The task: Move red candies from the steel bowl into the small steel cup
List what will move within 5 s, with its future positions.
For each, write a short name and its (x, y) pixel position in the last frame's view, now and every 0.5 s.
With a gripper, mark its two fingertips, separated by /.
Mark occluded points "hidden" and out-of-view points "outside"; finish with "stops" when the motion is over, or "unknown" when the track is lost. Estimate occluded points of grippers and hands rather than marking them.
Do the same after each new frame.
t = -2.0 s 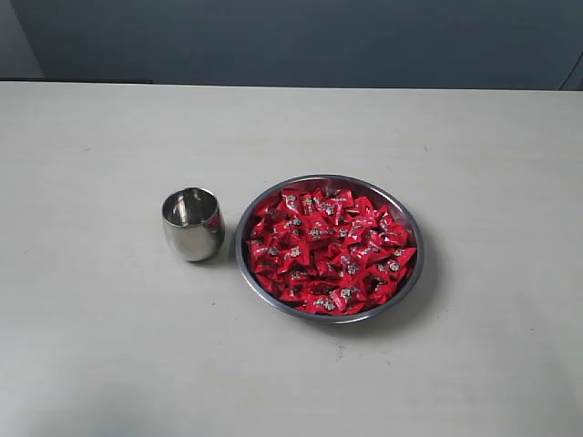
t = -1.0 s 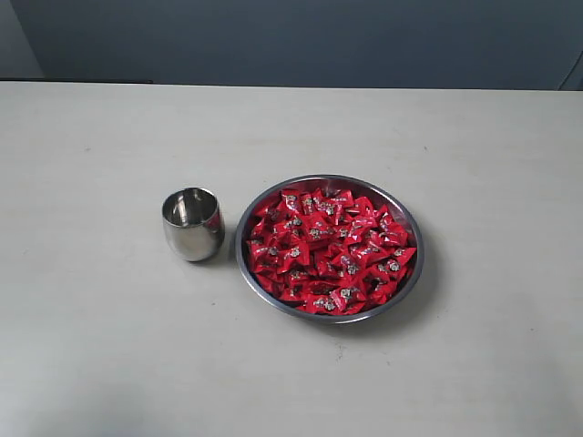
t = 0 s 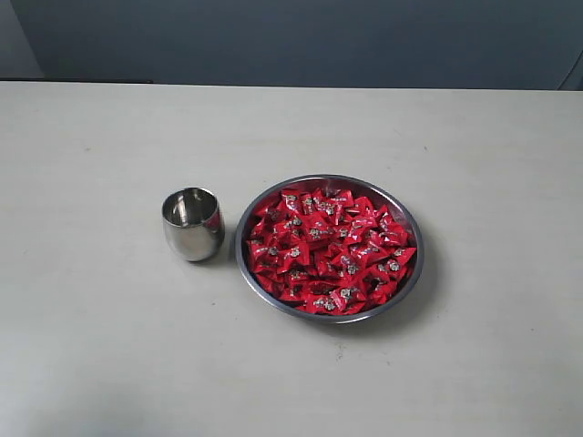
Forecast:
robot's right gripper: outside outside outside (365, 143)/(366, 143) (344, 186)/(345, 186) (294, 201)/(317, 193) (290, 224)/(315, 216) (297, 239)/(320, 227) (296, 244)/(318, 229) (299, 252)/(320, 237) (301, 263)/(322, 248)

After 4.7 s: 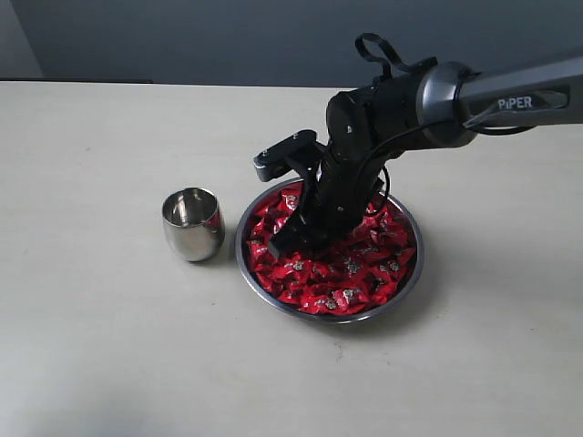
red wrapped candy: hidden (312, 252) (310, 245) (307, 223) (261, 156) (214, 167) (188, 197) (189, 218) stops
robot's right gripper: (300, 262)/(322, 247) (302, 263)/(322, 249) (314, 253)/(315, 251) (309, 222)/(311, 221) (257, 142)/(259, 142) (177, 153)/(179, 152) (176, 188)/(179, 187) (186, 181)/(206, 167) (317, 146)/(320, 144) (332, 195)/(343, 193) (311, 227)/(337, 226)

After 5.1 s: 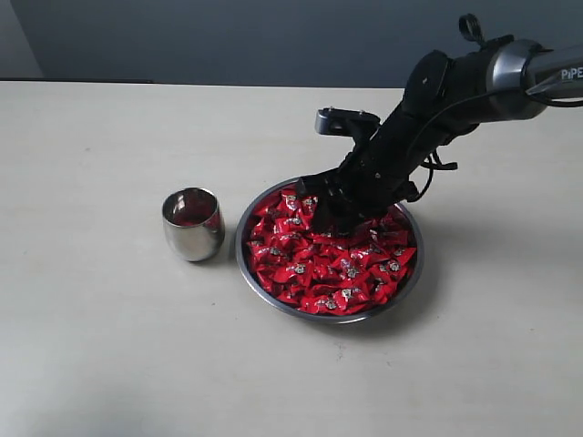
red wrapped candy: (327, 231) (327, 231) (325, 234) (324, 237) (281, 212) (229, 181) (198, 176) (198, 200) (198, 220) stops
robot's right gripper: (311, 230)/(337, 229) (310, 226)/(336, 226) (297, 230)/(323, 229) (310, 245)/(334, 241) (307, 220)/(320, 218) (256, 151)/(270, 150) (184, 184)/(198, 181) (177, 208)/(191, 203) (173, 184)/(199, 175) (281, 153)/(292, 147) (318, 190)/(338, 180)

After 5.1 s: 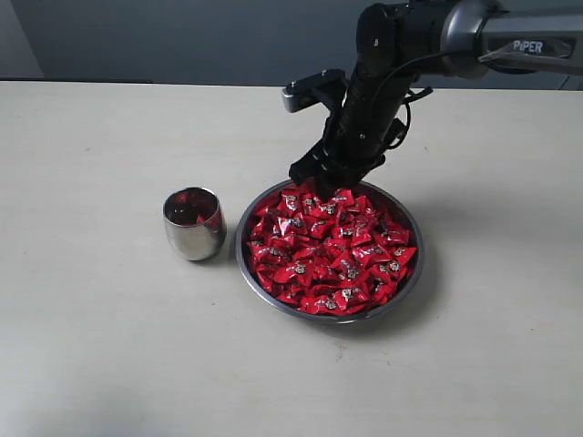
red wrapped candy: (326, 208) (332, 212) (328, 214) (324, 198) (320, 181) (244, 161) (193, 180) (184, 194) (193, 219) stops
robot's right gripper: (316, 203)/(342, 190) (316, 224)/(343, 211) (312, 224)/(334, 215) (318, 223)/(328, 218) (316, 185)/(328, 180) (241, 164)/(253, 161) (191, 186)/(203, 182) (176, 194)/(193, 188) (177, 192)/(203, 180) (254, 163)/(278, 146) (283, 200)/(306, 183)

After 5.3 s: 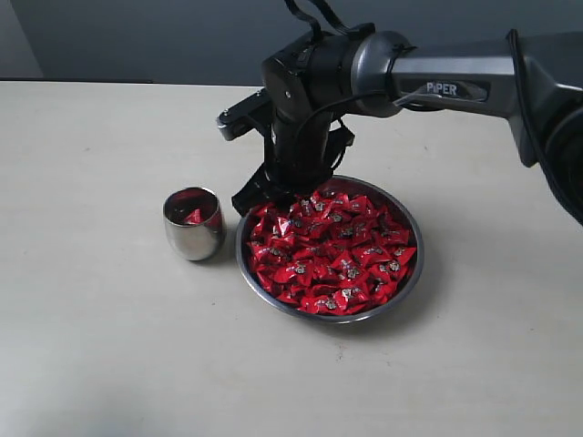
red wrapped candy: (291, 225) (291, 225) (291, 227) (293, 233) (296, 208) (276, 188) (240, 184) (203, 179) (194, 188) (187, 205) (189, 218)
robot's right gripper: (278, 215)/(301, 200) (271, 222)/(294, 207) (278, 240)/(301, 225) (284, 243)/(299, 233) (294, 211)/(294, 211) (289, 163)/(289, 163) (208, 145)/(208, 145) (192, 173)/(192, 173) (191, 179)/(191, 179) (186, 201)/(186, 201) (171, 204)/(200, 193)

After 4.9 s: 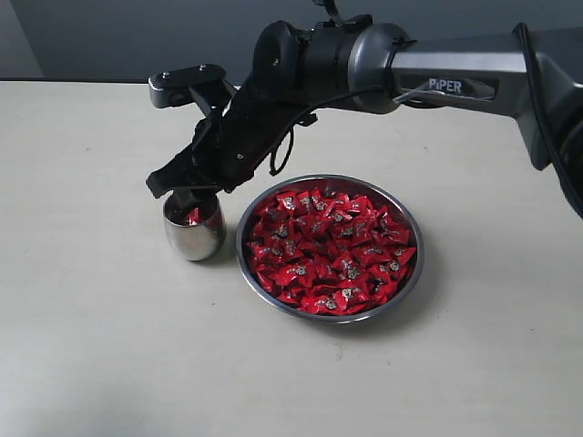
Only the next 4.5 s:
red wrapped candy: (347, 266) (347, 266) (347, 266) (347, 266) (351, 269) (352, 269) (351, 262) (323, 189) (271, 190) (218, 190)
robot's right gripper: (171, 204)/(199, 193) (230, 154)/(250, 148) (312, 258)/(344, 239) (319, 272)/(352, 252) (327, 287)/(359, 266) (334, 274)/(350, 264) (336, 265)/(346, 258) (310, 184)/(321, 178) (213, 142)/(225, 140) (175, 177)/(187, 173)

